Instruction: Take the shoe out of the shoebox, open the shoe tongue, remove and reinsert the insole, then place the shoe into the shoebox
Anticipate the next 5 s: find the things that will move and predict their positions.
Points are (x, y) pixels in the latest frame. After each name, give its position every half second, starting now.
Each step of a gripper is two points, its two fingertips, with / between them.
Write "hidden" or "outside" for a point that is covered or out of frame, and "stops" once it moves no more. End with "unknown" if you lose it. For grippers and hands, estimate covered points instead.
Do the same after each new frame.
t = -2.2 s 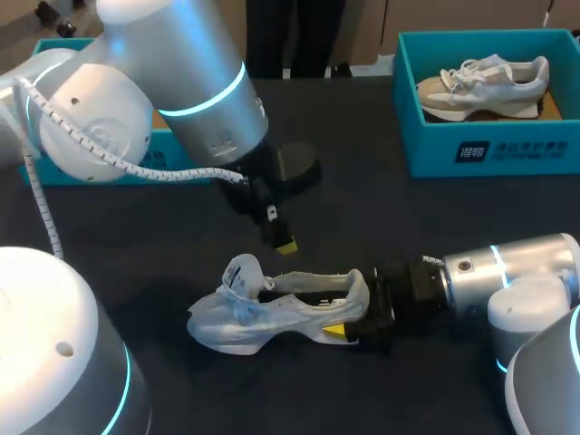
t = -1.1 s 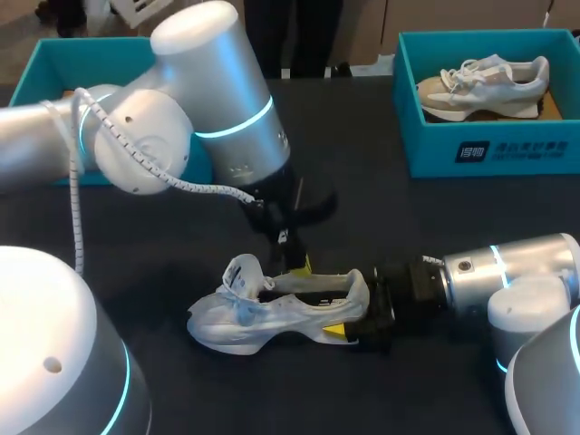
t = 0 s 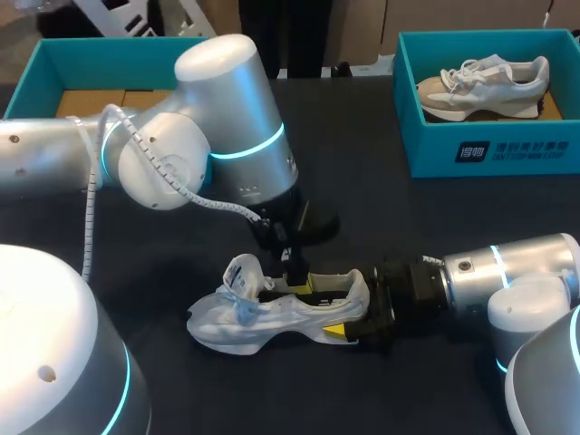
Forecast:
robot's left gripper: (306, 292)/(306, 292) (312, 301)/(312, 302) (296, 311)/(296, 312) (290, 320)/(289, 326) (291, 318)/(290, 333) (289, 310)/(289, 324) (289, 308)/(290, 311) (290, 302)/(290, 304) (285, 295)/(285, 296) (282, 291)/(282, 293) (289, 281)/(289, 283)

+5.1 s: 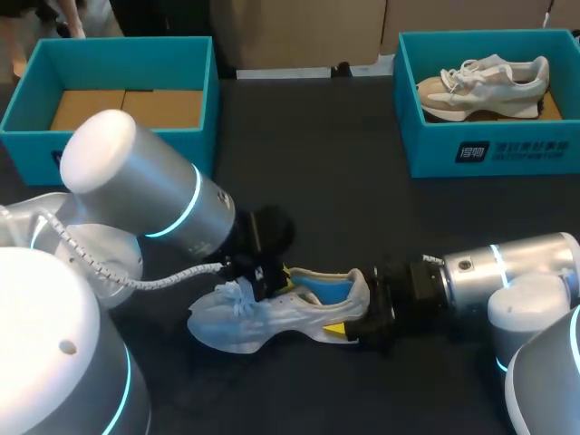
robot's left gripper: (289, 282)/(290, 285) (295, 266)/(298, 299) (312, 274)/(312, 294) (319, 281)/(319, 289) (319, 280)/(319, 295) (324, 280)/(323, 299) (324, 286)/(324, 300) (318, 281)/(318, 284) (319, 280)/(319, 282) (329, 274)/(331, 288) (316, 273)/(321, 301)

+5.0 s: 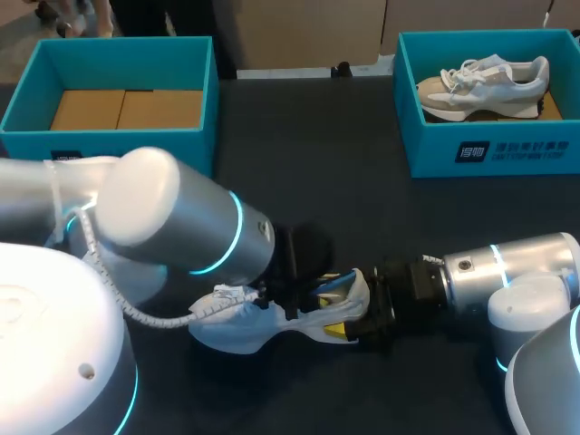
blue insole: (286, 302) (287, 301) (290, 295) (297, 293) (300, 293) (300, 294) (301, 291) (309, 283) (327, 271) (352, 247) (376, 212)
robot's left gripper: (316, 273)/(321, 301) (314, 278)/(318, 300) (322, 277)/(323, 280) (334, 269)/(336, 275) (326, 273)/(333, 294) (320, 272)/(328, 293) (324, 282)/(325, 286) (335, 270)/(336, 273) (354, 253)/(355, 256) (381, 233)/(382, 236) (408, 199)/(409, 202)

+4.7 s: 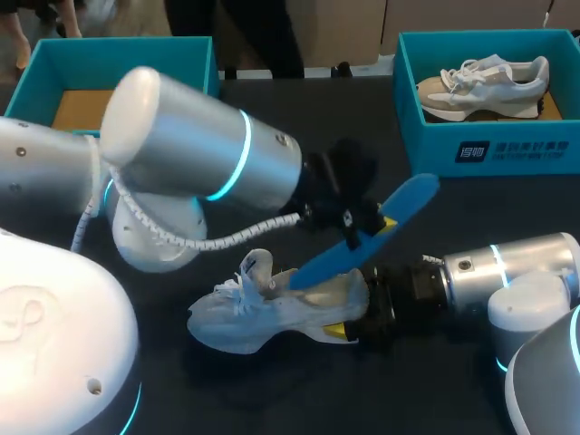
blue insole: (363, 236) (384, 196) (370, 164) (355, 142) (336, 126) (297, 106) (275, 103) (271, 106) stops
robot's left gripper: (392, 220)/(393, 223) (414, 183)/(414, 186) (402, 154)/(403, 156) (368, 137)/(369, 140) (361, 107)/(361, 109) (315, 79)/(315, 81) (292, 81)/(291, 83) stops
robot's right gripper: (324, 329)/(322, 294) (324, 329)/(322, 294) (324, 329)/(322, 294) (324, 329)/(322, 294) (324, 329)/(322, 294) (324, 329)/(322, 294) (324, 329)/(322, 294) (334, 329)/(332, 287) (350, 316)/(348, 272) (345, 307)/(342, 264) (339, 310)/(338, 267)

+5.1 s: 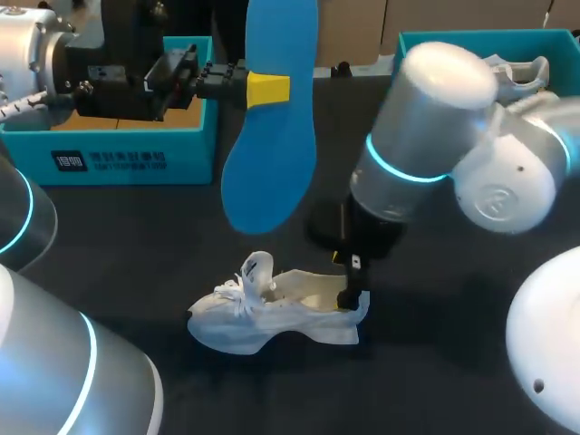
white sneaker: (278, 312) (278, 312) (278, 312) (278, 312) (278, 312) (278, 312) (278, 307) (281, 295) (284, 291) (298, 295) (312, 296)
robot's right gripper: (340, 310)/(339, 266) (336, 313)/(334, 268) (324, 299)/(319, 253) (311, 290)/(305, 247) (307, 286)/(301, 243) (306, 291)/(302, 249) (304, 285)/(302, 270) (310, 276)/(310, 274) (313, 276)/(314, 274) (321, 290)/(322, 289) (328, 291)/(330, 291)

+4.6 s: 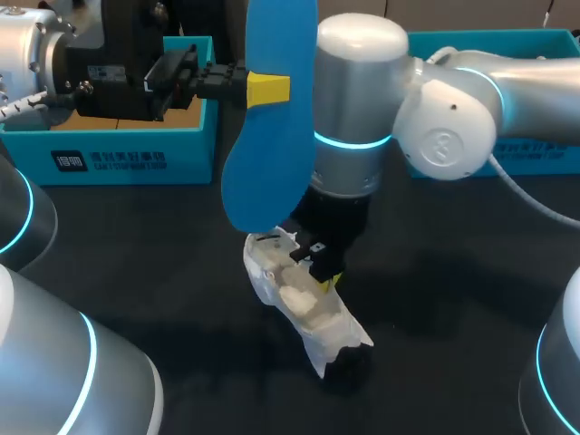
white sneaker: (304, 297) (315, 296) (319, 297) (319, 297) (317, 296) (316, 301) (316, 303) stops
blue insole: (271, 106) (271, 106) (271, 106) (271, 106) (271, 106) (271, 106) (271, 106) (271, 106) (271, 106) (269, 83) (270, 53)
robot's left gripper: (290, 85)/(289, 87) (290, 85)/(289, 87) (290, 85)/(289, 87) (290, 85)/(289, 87) (290, 85)/(289, 87) (290, 85)/(289, 87) (290, 85)/(289, 87) (290, 85)/(289, 87) (290, 85)/(289, 87) (277, 55)/(277, 58) (286, 39)/(286, 44)
robot's right gripper: (324, 290)/(325, 289) (328, 296)/(330, 296) (334, 297)/(336, 297) (327, 297)/(329, 298) (328, 292)/(330, 292) (329, 302)/(331, 303) (323, 310)/(343, 314) (309, 293)/(352, 302) (324, 285)/(363, 298) (330, 268)/(361, 287) (337, 250)/(358, 274)

